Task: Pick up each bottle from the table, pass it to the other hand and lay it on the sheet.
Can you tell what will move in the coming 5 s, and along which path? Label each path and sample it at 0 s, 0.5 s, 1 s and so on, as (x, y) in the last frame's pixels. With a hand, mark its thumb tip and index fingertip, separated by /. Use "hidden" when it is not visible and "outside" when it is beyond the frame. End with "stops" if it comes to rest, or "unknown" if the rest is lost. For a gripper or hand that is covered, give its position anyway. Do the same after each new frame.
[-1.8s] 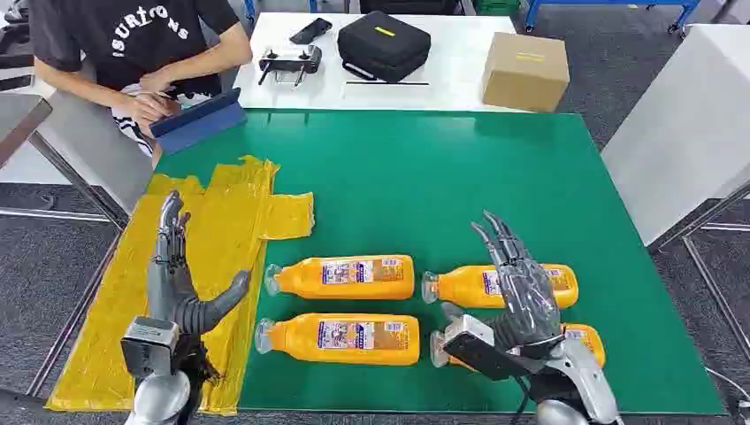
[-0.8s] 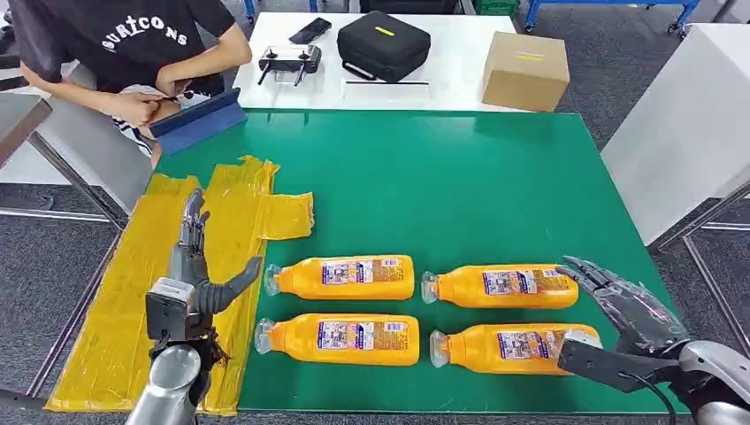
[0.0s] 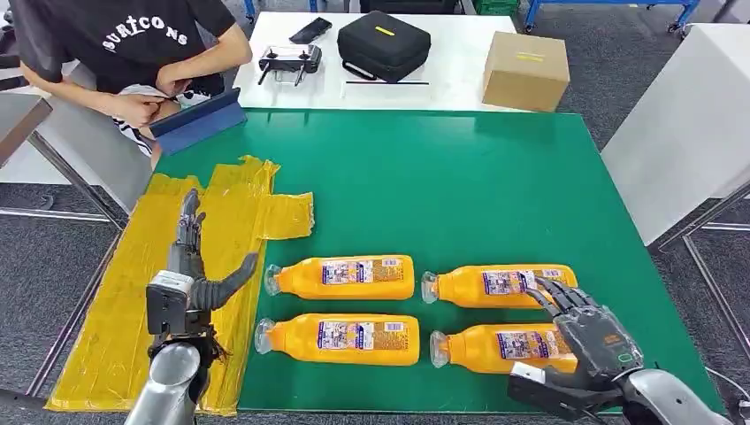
orange bottle with clear cap: (520, 349) (520, 349) (520, 349) (519, 348) (519, 347) (517, 346) (513, 342) (510, 340) (508, 340) (509, 342) (519, 329)
left robot hand: (254, 255)/(193, 190) (255, 255)/(195, 191) (257, 258)/(197, 194) (256, 260)/(197, 197) (255, 262)/(197, 200) (255, 264)/(197, 202) (256, 264)/(199, 203) (255, 263)/(197, 203) (253, 263)/(195, 203) (245, 265)/(186, 207) (244, 264)/(185, 207)
right robot hand: (527, 369)/(527, 290) (513, 378)/(520, 308) (506, 379)/(516, 317) (504, 373)/(521, 313) (502, 367)/(527, 309) (500, 362)/(531, 305) (497, 360)/(526, 303) (496, 360)/(522, 311) (496, 360)/(521, 316) (511, 368)/(518, 313) (536, 359)/(524, 296)
human hand on the left: (161, 100)/(157, 110) (161, 100)/(157, 110) (161, 100)/(157, 110) (161, 101)/(157, 111) (161, 101)/(156, 112) (160, 103)/(156, 113) (158, 106)/(154, 116) (156, 108)/(151, 117) (156, 108)/(151, 117) (157, 104)/(152, 114) (150, 103)/(138, 114)

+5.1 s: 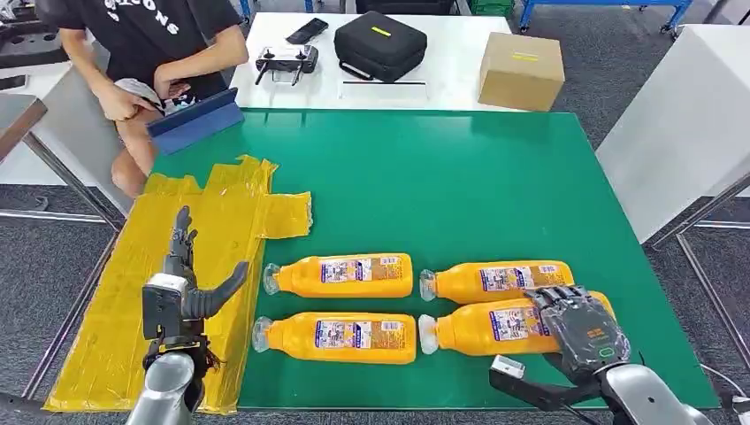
orange bottle with clear cap: (521, 325) (485, 269) (476, 245) (444, 218) (403, 186) (363, 175) (342, 185) (327, 199) (323, 202) (321, 201) (287, 192)
left robot hand: (245, 264)/(185, 207) (250, 262)/(192, 205) (265, 262)/(209, 203) (299, 249)/(250, 179) (341, 241)/(308, 158) (362, 237)/(326, 153) (358, 234)/(326, 151) (348, 231)/(323, 148) (348, 211)/(332, 156) (348, 204)/(336, 165) (315, 196)/(297, 153)
right robot hand: (541, 356)/(526, 292) (516, 311)/(512, 242) (476, 282)/(500, 230) (426, 252)/(468, 216) (387, 225)/(430, 187) (351, 214)/(392, 173) (339, 221)/(370, 179) (333, 233)/(353, 189) (330, 235)/(348, 192) (327, 235)/(346, 190) (317, 235)/(343, 169)
human hand on the left: (149, 103)/(135, 114) (68, 62)/(60, 76) (61, 73)/(53, 86) (79, 170)/(76, 187) outside outside outside outside outside outside outside
human hand on the right: (157, 86)/(165, 99) (118, 85)/(129, 100) (98, 190)/(113, 203) outside outside outside outside outside outside outside outside

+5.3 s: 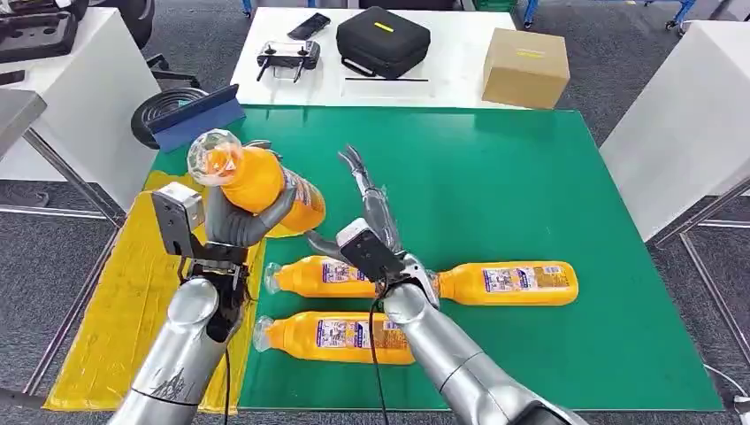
orange bottle with clear cap: (261, 186) (199, 178) (214, 194) (214, 206) (203, 218) (193, 227) (197, 214) (206, 188) (209, 177) stops
left robot hand: (291, 190)/(268, 143) (236, 177)/(213, 155) (239, 215)/(232, 164) (235, 234)/(235, 175) (226, 239)/(227, 187) (218, 244)/(219, 195) (220, 242)/(216, 190) (235, 230)/(228, 178) (249, 227)/(225, 170) (256, 235)/(212, 169) (260, 248)/(221, 180)
right robot hand: (309, 235)/(341, 154) (330, 234)/(379, 142) (341, 261)/(390, 168) (348, 277)/(396, 184) (352, 284)/(398, 192) (355, 289)/(400, 198) (354, 288)/(397, 198) (362, 279)/(405, 192) (404, 274)/(429, 195) (459, 277)/(458, 208) (498, 286)/(489, 222)

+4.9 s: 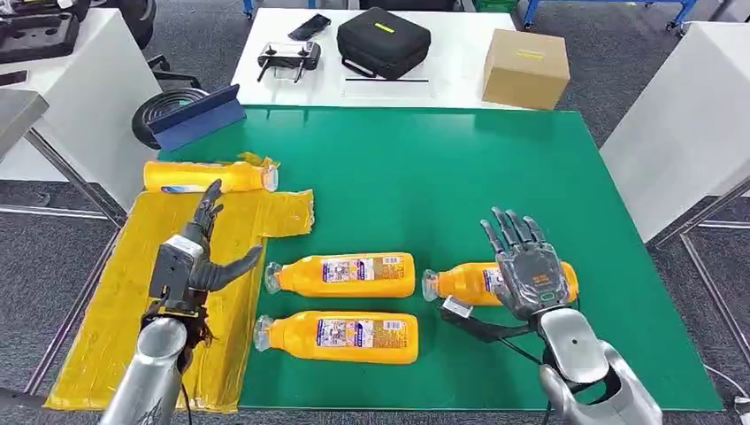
orange bottle with clear cap: (503, 283) (503, 283) (503, 283) (500, 281) (496, 278) (494, 275) (491, 273) (489, 273) (503, 247) (483, 210) (459, 189)
left robot hand: (259, 249)/(219, 181) (266, 246)/(227, 178) (273, 243)/(236, 175) (280, 239)/(243, 171) (286, 235)/(248, 169) (286, 237)/(248, 172) (286, 237)/(248, 173) (284, 237)/(246, 174) (279, 241)/(241, 178) stops
right robot hand: (492, 286)/(483, 222) (520, 285)/(516, 225) (549, 283)/(549, 228) (546, 287)/(546, 235) (525, 293)/(522, 244) (516, 293)/(512, 243) (511, 295)/(507, 245) (511, 296)/(508, 245) (532, 271)/(533, 219) (530, 246)/(528, 181) (505, 232)/(514, 162)

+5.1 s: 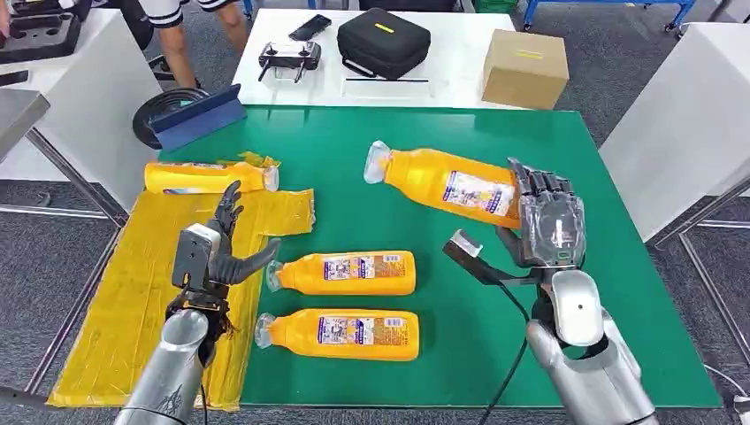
orange bottle with clear cap: (455, 186) (415, 176) (383, 173) (336, 161) (323, 162) (317, 170) (311, 182) (309, 181) (234, 157) (143, 150) (188, 179)
left robot hand: (278, 242)/(238, 182) (291, 240)/(253, 176) (308, 237)/(274, 167) (342, 234)/(297, 161) (344, 227)/(305, 159) (343, 219)/(317, 163) (350, 211)/(337, 171) (349, 209)/(337, 171) (289, 177)/(264, 141) (211, 157)/(173, 129) (214, 200)/(190, 158)
right robot hand: (499, 230)/(511, 160) (427, 236)/(454, 174) (369, 229)/(414, 184) (325, 224)/(367, 175) (316, 227)/(355, 175) (316, 232)/(352, 180) (314, 237)/(349, 189) (311, 238)/(346, 186) (308, 244)/(336, 176) (311, 247)/(337, 166) (348, 263)/(372, 178)

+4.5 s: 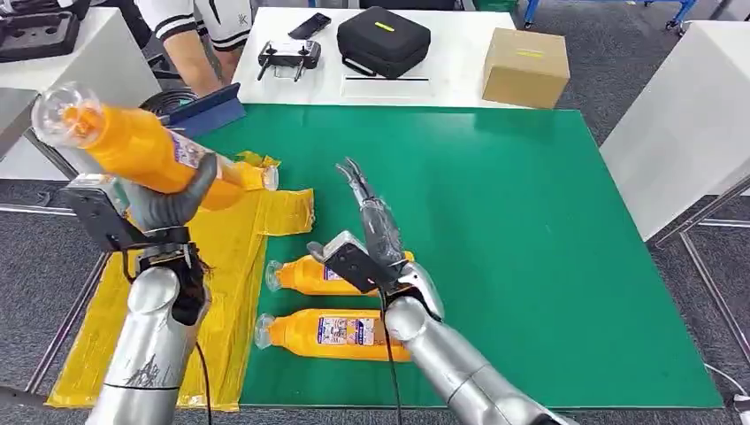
orange bottle with clear cap: (143, 150) (188, 179) (217, 200) (213, 209) (204, 211) (211, 211) (226, 213) (229, 215) stops
left robot hand: (211, 157)/(173, 129) (214, 200)/(190, 158) (216, 231)/(204, 178) (214, 238)/(210, 183) (212, 238)/(209, 182) (211, 239)/(206, 180) (215, 243)/(199, 183) (228, 243)/(192, 186) (239, 237)/(184, 179) (234, 233)/(175, 175) (228, 230)/(166, 170)
right robot hand: (311, 247)/(337, 166) (348, 263)/(372, 178) (383, 278)/(405, 192) (405, 287)/(425, 204) (406, 291)/(423, 208) (404, 293)/(416, 209) (410, 286)/(413, 203) (443, 266)/(433, 189) (467, 251)/(454, 181) (438, 262)/(430, 196) (410, 273)/(405, 212)
human hand on the left: outside outside (177, 37)/(180, 49) (185, 91)/(187, 102) (169, 110)/(171, 118) (174, 108)/(176, 116) (174, 108)/(177, 116) (173, 108)/(177, 116) (173, 109)/(178, 116) outside outside
human hand on the right: outside outside (202, 35)/(205, 47) (221, 77)/(227, 86) (220, 83)/(227, 90) (219, 85)/(226, 92) (219, 85)/(226, 91) (210, 87)/(221, 92) (200, 91)/(213, 94) stops

